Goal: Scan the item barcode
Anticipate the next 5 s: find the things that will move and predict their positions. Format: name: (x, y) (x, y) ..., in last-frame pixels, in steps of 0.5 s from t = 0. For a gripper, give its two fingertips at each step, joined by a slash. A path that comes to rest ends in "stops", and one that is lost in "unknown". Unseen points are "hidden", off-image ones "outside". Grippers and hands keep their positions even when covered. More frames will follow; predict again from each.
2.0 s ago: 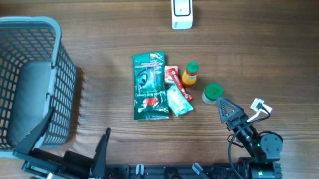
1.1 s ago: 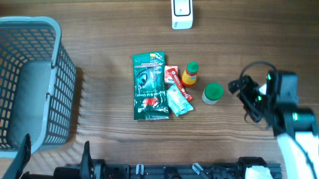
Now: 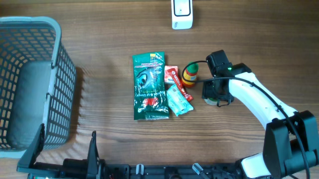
white jar with green lid: (213, 94) (219, 94) (220, 94) (220, 94) (220, 92) (219, 88) (219, 88) (224, 86) (224, 90) (223, 93) (220, 98)
robot's left gripper: (45, 124)/(93, 131) (45, 124)/(93, 131) (59, 114)/(100, 123) (59, 114)/(101, 122) (59, 114)/(101, 122) (59, 114)/(101, 122) (61, 113)/(102, 121) (63, 111)/(103, 120) stops
robot's right gripper: (207, 95)/(222, 96) (208, 97)/(233, 94) (222, 78)/(228, 104) (218, 82)/(216, 103) (213, 83)/(226, 93) (210, 89)/(235, 97) (218, 70)/(222, 93) (221, 75)/(228, 97) (226, 82)/(232, 96) (212, 90)/(234, 100) (215, 89)/(228, 105)

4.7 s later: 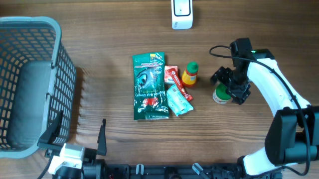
white jar with green lid: (223, 93) (218, 102) (213, 110) (201, 120) (183, 126) (189, 91) (207, 28) (197, 12) (191, 2) hidden hidden
robot's left gripper: (64, 111)/(103, 119) (65, 111)/(104, 120) (65, 111)/(104, 120) (65, 111)/(104, 120) (68, 111)/(107, 122) (68, 111)/(107, 122) (70, 111)/(108, 122) (70, 114)/(106, 122) (70, 114)/(106, 123) (77, 122)/(109, 130) (77, 123)/(109, 131)
robot's right gripper: (214, 85)/(232, 100) (216, 89)/(227, 103) (206, 100)/(219, 109) (188, 117)/(200, 127) (171, 121)/(184, 130) (178, 90)/(190, 96) (197, 30)/(214, 28) (191, 7)/(206, 2) (175, 5)/outside (278, 13)/(292, 20) outside

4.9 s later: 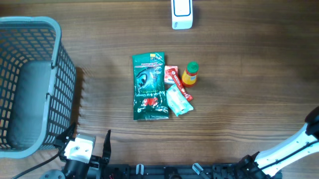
red and yellow sauce bottle with green cap: (190, 75) (190, 75) (190, 75) (190, 76) (190, 77) (194, 80) (204, 86) (212, 91) (212, 91) (210, 92) (209, 94)
robot's right gripper: outside outside (304, 31)/(305, 59) (211, 50)/(217, 72) (182, 70)/(193, 89) (181, 76)/(187, 88) (199, 86)/(206, 98) (206, 81)/(216, 102) (233, 73)/(241, 96) (208, 84)/(216, 105) (196, 86)/(206, 105)

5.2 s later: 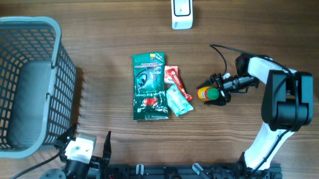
red and yellow sauce bottle with green cap: (208, 94) (209, 96) (197, 99) (191, 99) (216, 79) (230, 54) (205, 36) (189, 21) (191, 14) (256, 42) (310, 81)
robot's right gripper: (197, 89)/(204, 103) (196, 94)/(202, 107) (185, 84)/(185, 96) (171, 96)/(172, 108) (210, 65)/(211, 73) (230, 42)/(240, 53) (206, 15)/(216, 25) outside/(196, 0) outside/(196, 2) (276, 32)/(284, 43) outside

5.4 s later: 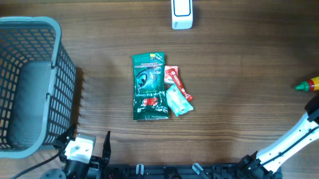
red Nescafe stick sachet: (180, 85) (180, 85) (180, 85) (181, 86) (184, 88) (184, 90) (180, 90) (173, 85) (186, 79) (191, 59) (174, 13)
robot's right gripper: outside (264, 23)/(280, 43) (176, 72)/(200, 66) (179, 85)/(191, 81) (181, 87)/(188, 85) (186, 89)/(186, 89) (182, 83)/(182, 83) (173, 82)/(173, 82) (179, 82)/(179, 82) (207, 50)/(207, 50) (171, 21)/(171, 21)

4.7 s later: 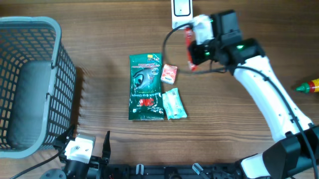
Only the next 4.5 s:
red Nescafe stick sachet: (190, 48) (168, 1) hidden hidden (313, 46) (312, 57) (311, 66) stops
robot's right gripper: (186, 48)/(186, 48) (170, 3)/(170, 3) outside outside (303, 22)/(303, 22) (315, 62)/(317, 64) (277, 28)/(290, 48) (184, 65)/(197, 70) (171, 74)/(179, 77) (173, 72)/(183, 76)

